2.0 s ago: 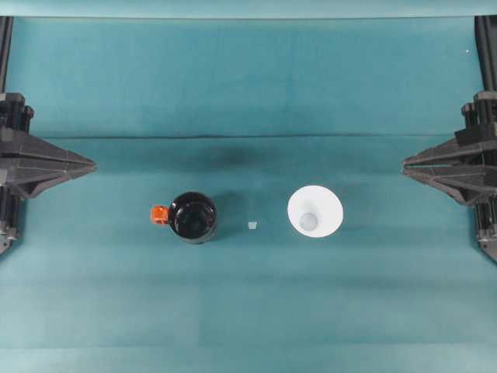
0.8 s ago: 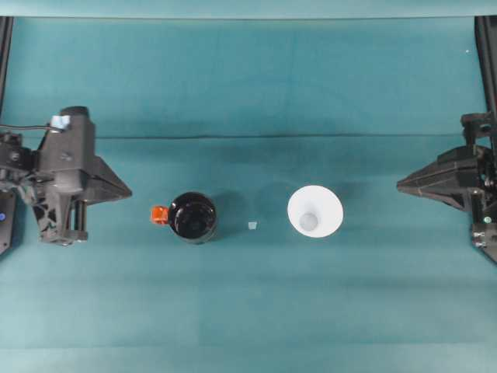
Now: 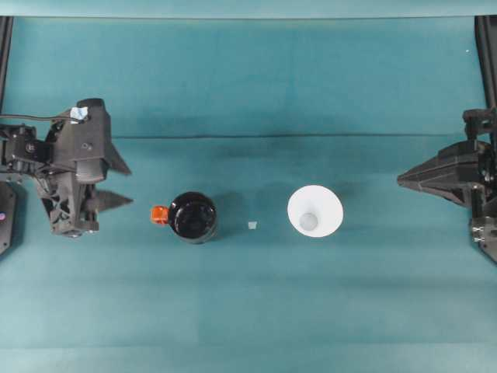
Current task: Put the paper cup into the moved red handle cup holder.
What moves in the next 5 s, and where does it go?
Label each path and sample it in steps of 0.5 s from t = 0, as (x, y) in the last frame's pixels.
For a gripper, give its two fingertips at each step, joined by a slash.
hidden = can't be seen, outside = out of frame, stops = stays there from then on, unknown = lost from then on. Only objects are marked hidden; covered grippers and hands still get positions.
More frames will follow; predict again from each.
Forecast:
black cup holder with red handle: (189, 217) (189, 217) (189, 217) (189, 217) (193, 213) (199, 206) (206, 200) (221, 203) (237, 207) (247, 209) (248, 210)
robot's left gripper: (138, 168)/(139, 207) (151, 177)/(152, 228) (171, 192)/(171, 240) (176, 195)/(176, 242) (179, 205)/(179, 231) (183, 211)/(182, 225) (189, 193)/(188, 208) (221, 196)/(220, 211) (234, 201)/(233, 215) (234, 205)/(234, 218) (233, 207)/(233, 221)

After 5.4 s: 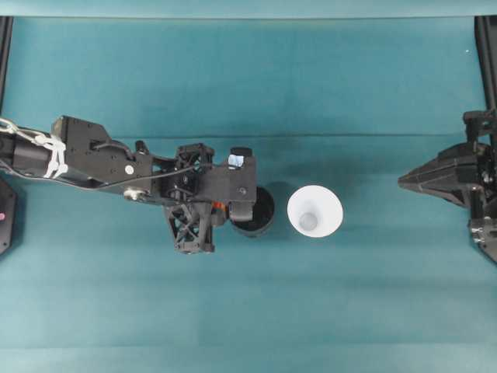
white paper cup: (315, 211) (315, 211) (315, 211) (315, 211) (315, 211) (315, 211) (315, 211) (315, 211) (316, 210) (316, 210) (316, 199)
robot's left gripper: (234, 207)/(234, 221) (229, 192)/(228, 237) (188, 164)/(183, 217) (173, 164)/(167, 218) (172, 164)/(167, 218) (170, 165)/(165, 219) (168, 166)/(164, 219) (168, 164)/(164, 217) stops
robot's right gripper: (403, 181)/(403, 181) (403, 181)/(403, 181) (408, 179)/(408, 178) (413, 175)/(422, 134) (373, 176)/(394, 122) (328, 184)/(352, 136) (315, 207)/(337, 161) (311, 213)/(332, 169) (320, 196)/(325, 186) (321, 192)/(321, 192) (322, 193)/(323, 192)

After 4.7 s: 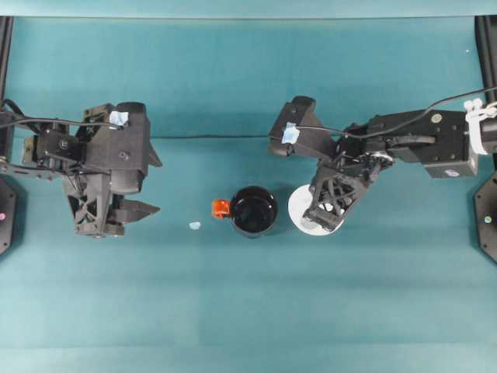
white paper cup: (316, 210) (317, 190) (308, 172) (280, 168) (262, 182) (259, 196) (258, 205) (253, 207) stops
robot's right gripper: (321, 192)/(321, 192) (327, 184)/(327, 184) (320, 148)/(320, 148) (281, 143)/(281, 142) (263, 156)/(264, 156) (266, 182)/(266, 181) (262, 185)/(262, 185) (258, 186)/(258, 186) (258, 186)/(258, 186) (253, 198)/(262, 177) (245, 214)/(264, 168)

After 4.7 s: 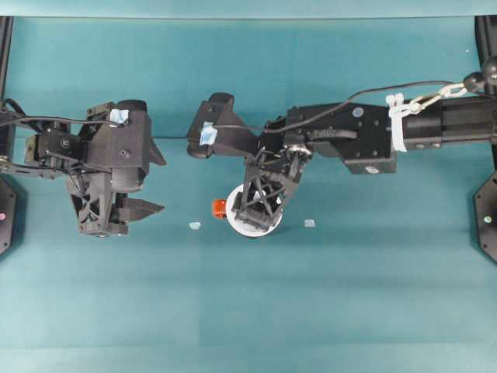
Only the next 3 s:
robot's right gripper: (246, 213)/(265, 167) (245, 203)/(263, 155) (251, 188)/(268, 135) (261, 186)/(277, 131) (263, 190)/(278, 133) stops

